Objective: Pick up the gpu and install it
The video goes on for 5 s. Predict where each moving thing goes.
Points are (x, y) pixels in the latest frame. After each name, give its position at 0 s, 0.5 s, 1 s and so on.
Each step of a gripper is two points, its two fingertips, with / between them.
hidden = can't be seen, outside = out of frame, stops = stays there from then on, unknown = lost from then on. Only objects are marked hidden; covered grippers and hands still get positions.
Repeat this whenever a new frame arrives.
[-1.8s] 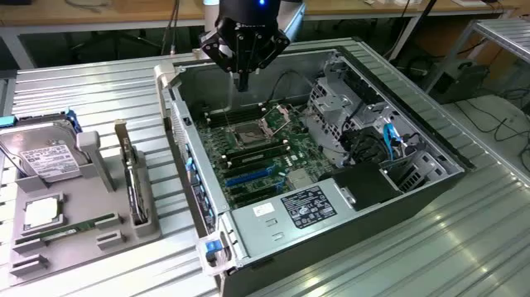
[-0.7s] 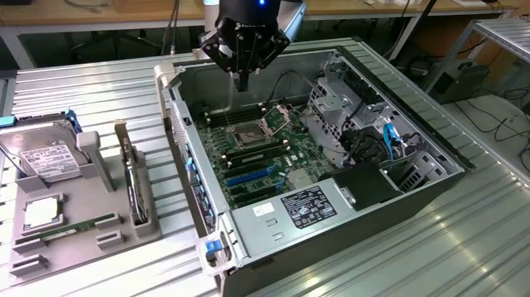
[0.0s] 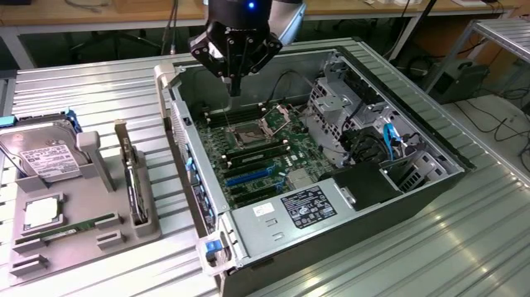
gripper: (234, 93)/(234, 93) (223, 99)/(223, 99) (205, 107)/(204, 107) (188, 114)/(188, 114) (172, 121)/(172, 121) (155, 127)/(154, 127) (138, 134)/(138, 135) (124, 140)/(124, 140) stops

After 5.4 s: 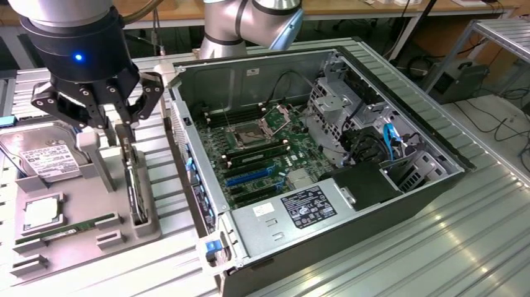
gripper: (129, 140)/(119, 141) (136, 140)/(111, 144) (131, 148)/(106, 152) (132, 152)/(107, 156) (134, 156)/(109, 160) (135, 159)/(111, 164) (136, 163)/(112, 168) (138, 167)/(115, 171) (140, 170)/(118, 174) (141, 172)/(119, 177) (142, 175)/(120, 180)

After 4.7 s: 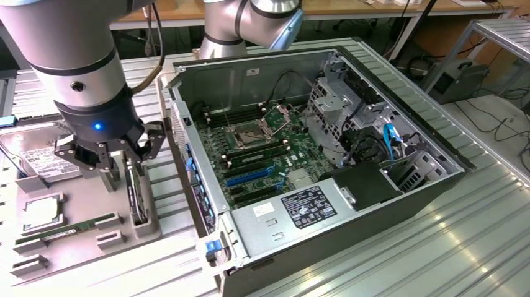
gripper: (142, 173)/(120, 178) (142, 176)/(121, 180) (143, 176)/(121, 181) (142, 179)/(121, 183) (142, 181)/(122, 186) (143, 182)/(122, 187) (141, 184)/(125, 187) stops

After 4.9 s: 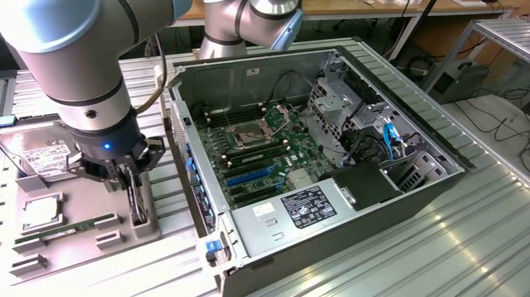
graphics card: (133, 178) (133, 177) (133, 175) (131, 173) (129, 169) (125, 163) (120, 153) (118, 141) (119, 129) (122, 115) (130, 96)
gripper: (138, 184)/(128, 186) (138, 183)/(128, 185) (137, 181)/(127, 184) (136, 178)/(125, 180) (133, 170)/(121, 173) (129, 161)/(117, 164) (126, 152)/(114, 155) (124, 138)/(111, 141) (124, 123)/(111, 125) (127, 106)/(113, 108) (136, 86)/(121, 88)

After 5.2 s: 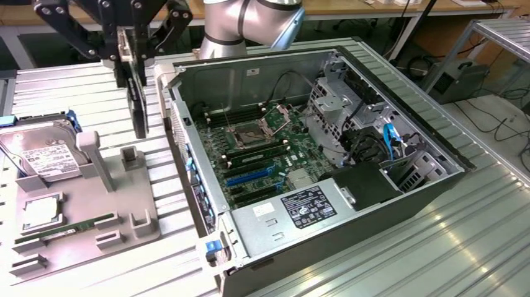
graphics card: (135, 87) (153, 81) (171, 77) (190, 75) (209, 73) (227, 71) (242, 69) (256, 67) (271, 65) (284, 64) (295, 64)
gripper: (143, 81)/(128, 82) (161, 73)/(146, 74) (177, 68)/(163, 69) (195, 65)/(182, 66) (214, 63)/(201, 63) (230, 60)/(219, 61) (249, 58)/(238, 59) (265, 58)/(255, 58) (279, 57)/(269, 58) (293, 58)/(284, 58) (306, 59)/(297, 60)

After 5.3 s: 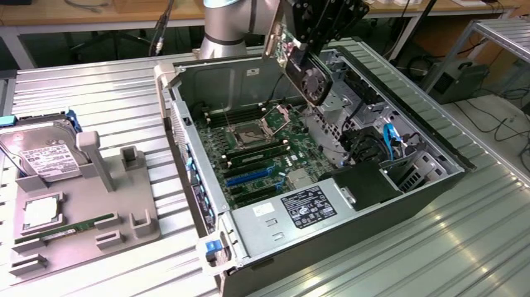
gripper: (309, 62)/(300, 62) (311, 65)/(302, 66) (312, 68)/(303, 68) (313, 68)/(305, 69) stops

